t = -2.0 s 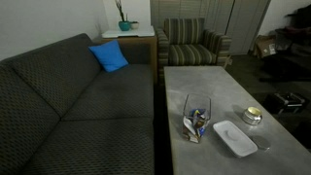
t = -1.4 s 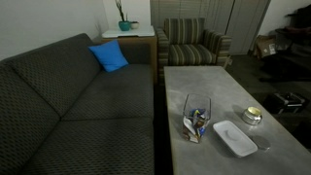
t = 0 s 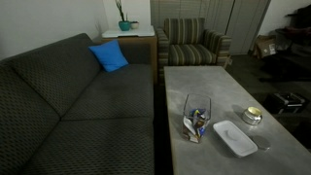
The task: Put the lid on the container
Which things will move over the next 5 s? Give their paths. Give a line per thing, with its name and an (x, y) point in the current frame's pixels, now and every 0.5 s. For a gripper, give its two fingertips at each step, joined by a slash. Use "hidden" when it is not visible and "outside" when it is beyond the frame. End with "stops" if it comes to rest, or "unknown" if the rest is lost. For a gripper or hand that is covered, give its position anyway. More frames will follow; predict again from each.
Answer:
gripper: outside outside outside/(289, 76) outside/(283, 78) (284, 91)/(256, 93) (262, 118)/(241, 122) (262, 123)/(241, 126) (256, 120)/(236, 123) (248, 114)/(231, 121) (244, 121)/(229, 128) (240, 123)/(228, 130)

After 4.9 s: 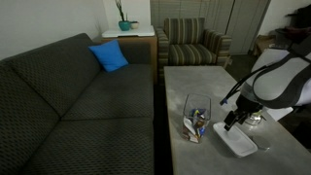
white rectangular lid: (235, 139) (235, 139) (235, 139) (235, 139) (235, 139) (236, 137) (237, 135) (238, 130) (243, 108) (244, 89) (219, 84)
gripper: (239, 123)/(228, 129) (247, 134)/(231, 139) (246, 129)/(229, 134) (243, 129)/(226, 135) (241, 130)/(225, 136) (233, 131)/(224, 133) (236, 131)/(227, 132) (240, 124)/(230, 124) (249, 100)/(237, 100) (248, 82)/(234, 80) (222, 77)/(208, 74)

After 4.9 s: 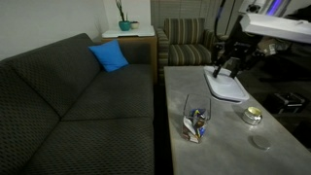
white rectangular lid: (226, 85) (200, 81) (193, 86) (192, 93) (196, 97) (197, 99) (200, 105) (203, 109) (204, 110) stops
clear container with snack packets: (196, 119) (196, 119) (196, 119) (196, 119) (196, 118) (196, 118) (198, 120) (201, 122) stops
gripper: (229, 78)/(215, 75) (205, 75)/(192, 71) (198, 82)/(187, 77) (200, 91)/(189, 86) (204, 94)/(194, 90) (205, 95)/(194, 91) (206, 98)/(195, 95) (211, 105)/(200, 101) (217, 107)/(198, 102) (223, 107)/(200, 103) (226, 102)/(202, 98)

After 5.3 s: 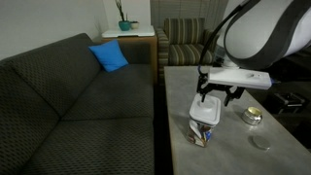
white rectangular lid: (205, 110) (205, 110) (205, 110) (204, 109) (203, 107) (203, 107) (203, 107) (203, 107) (202, 106) (202, 104) (201, 103)
clear container with snack packets: (203, 123) (203, 123) (203, 123) (202, 122) (200, 120) (200, 120) (200, 120) (200, 120) (200, 119) (199, 117) (198, 116)
gripper: (224, 103)/(203, 100) (214, 102)/(206, 101) (209, 104)/(209, 104) (210, 108)/(210, 108) (209, 105)/(209, 105) (211, 102)/(210, 102) (209, 100)/(209, 100) (206, 98)/(205, 98) (203, 102)/(203, 102) stops

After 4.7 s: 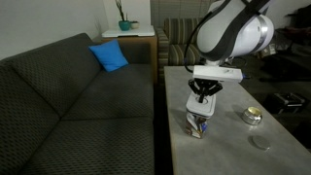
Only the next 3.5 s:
gripper: (201, 101)/(201, 101) (200, 101)/(200, 101) (200, 98)/(200, 98) (206, 95)/(206, 95) (214, 86)/(213, 86) (223, 82)/(222, 82) (235, 83)/(219, 82) (241, 82)/(215, 83)

